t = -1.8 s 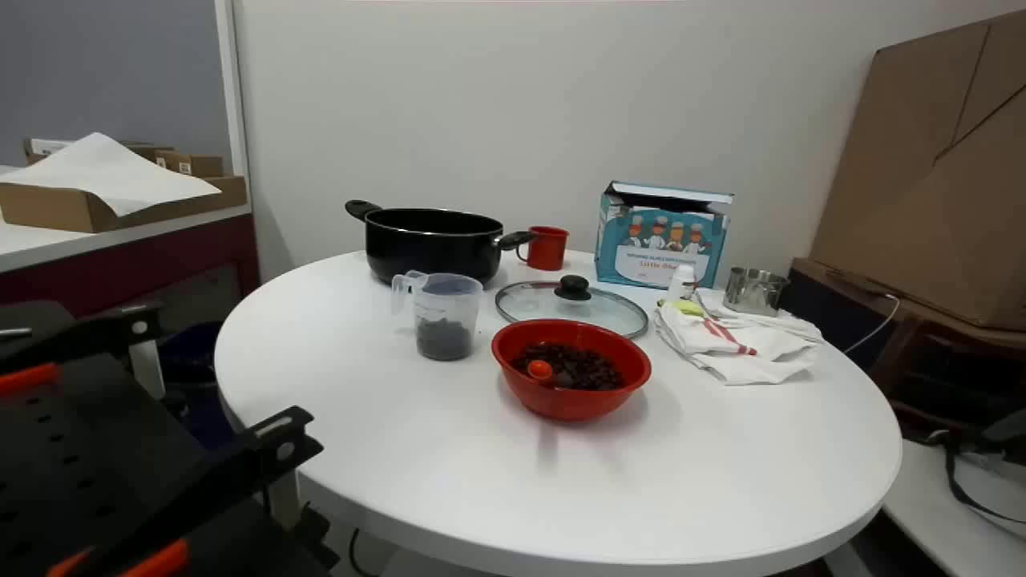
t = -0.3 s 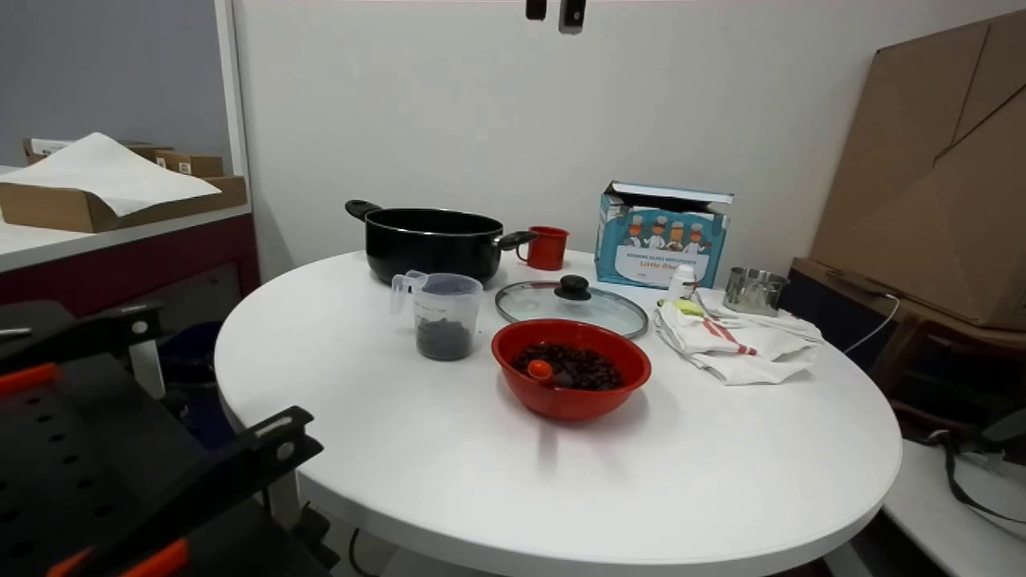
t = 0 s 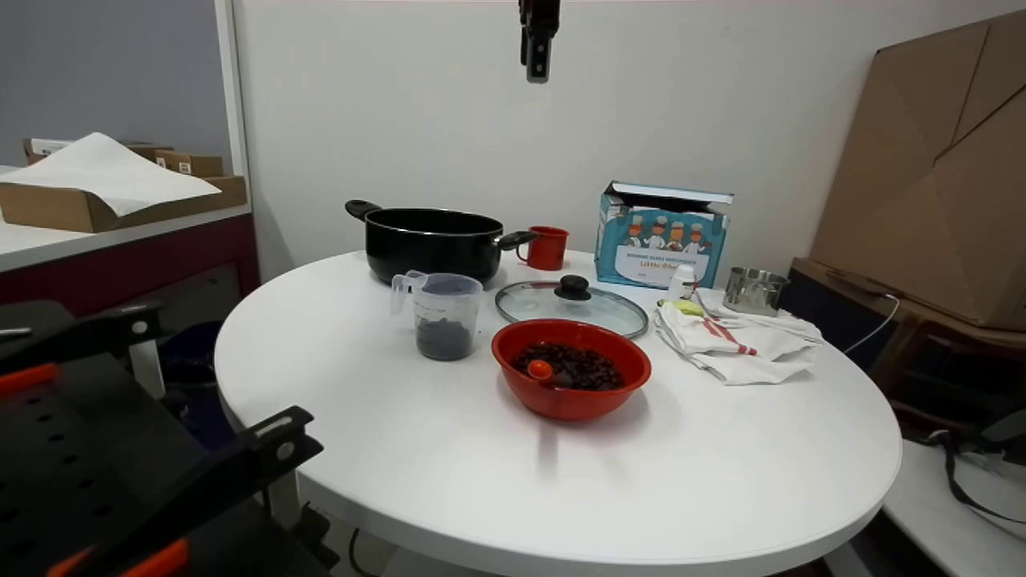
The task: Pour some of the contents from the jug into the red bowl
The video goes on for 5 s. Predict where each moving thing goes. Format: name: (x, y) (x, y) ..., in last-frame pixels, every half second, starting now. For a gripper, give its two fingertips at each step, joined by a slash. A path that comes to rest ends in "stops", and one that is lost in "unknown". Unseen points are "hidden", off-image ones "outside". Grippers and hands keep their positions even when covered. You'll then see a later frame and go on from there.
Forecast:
clear plastic measuring jug: (443, 314) (443, 314) (443, 314) (443, 314) (443, 314) (443, 314) (443, 314) (451, 315) (460, 315) (477, 289) (510, 249)
gripper: (537, 83)/(530, 67) (469, 119)/(499, 104) (436, 165)/(489, 149) (409, 211)/(465, 195) (396, 245)/(450, 230) (393, 275)/(443, 259) (395, 285)/(440, 269) (419, 292)/(438, 285) (429, 293)/(443, 288) (445, 268)/(457, 262) (473, 221)/(482, 215)

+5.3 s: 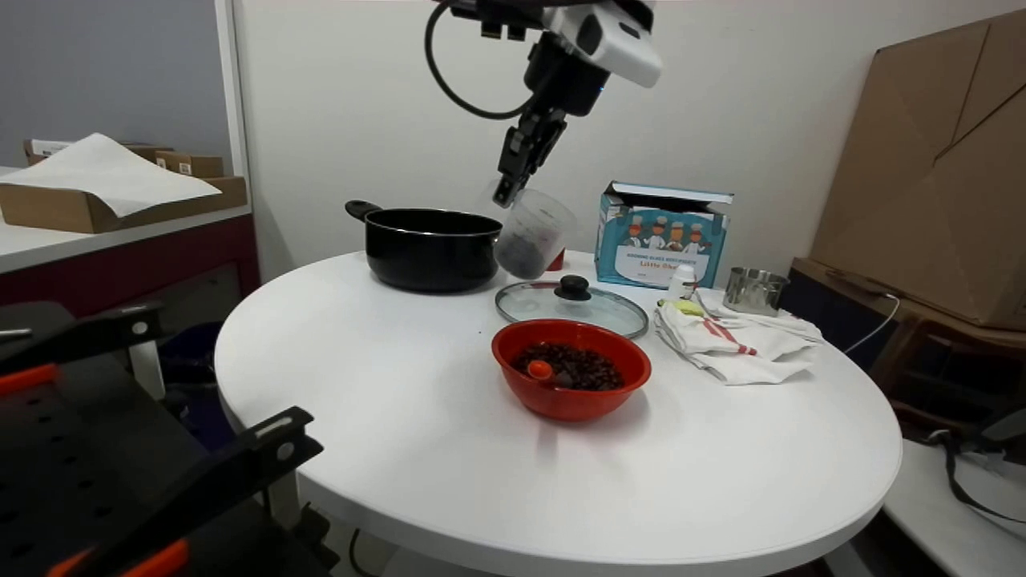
clear plastic measuring jug: (531, 232) (522, 241) (513, 250) (510, 251) (520, 235) (534, 233) (541, 222) (540, 209) (537, 219) (561, 227) (567, 233)
gripper: (502, 206)/(510, 200) (525, 201)/(533, 197) (501, 219)/(510, 217) (498, 209)/(509, 209) (522, 187)/(532, 188) (534, 183)/(544, 185) (562, 173)/(571, 176) (553, 157)/(561, 161) (553, 180)/(560, 184) (583, 182)/(592, 186) (572, 176)/(580, 180)

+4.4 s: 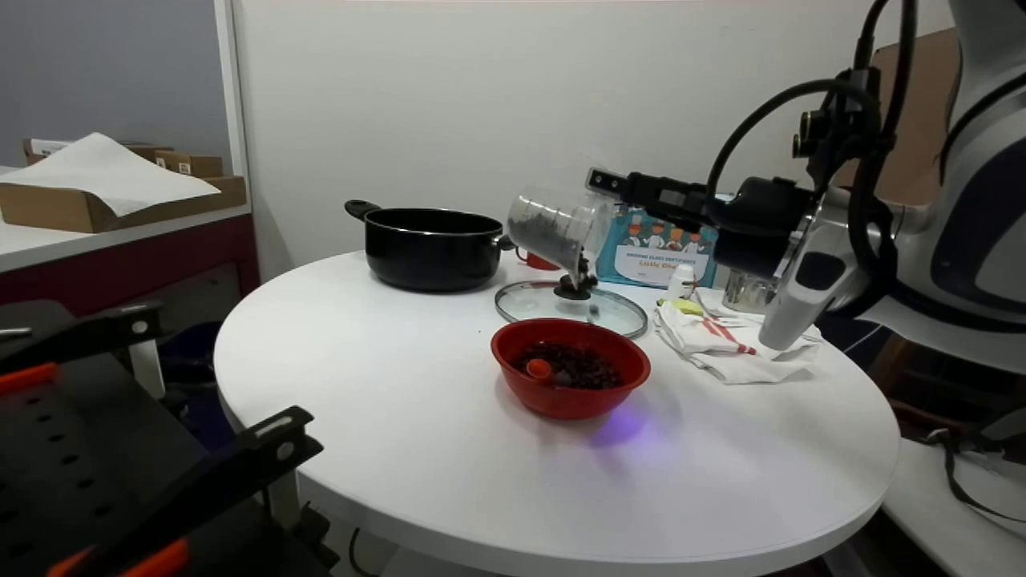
clear plastic measuring jug: (559, 226) (566, 231) (572, 237) (579, 242) (596, 235) (574, 230) (531, 230) (472, 245) (443, 236) (457, 243) (475, 282)
gripper: (582, 182)/(590, 186) (573, 177)/(581, 182) (575, 178)/(583, 182) (591, 198)/(597, 201) (597, 192)/(599, 193) (563, 180)/(561, 180) (508, 184)/(502, 184) (445, 239)/(436, 235) (393, 233)/(382, 228) (428, 242)/(417, 235) (444, 282)/(434, 274)

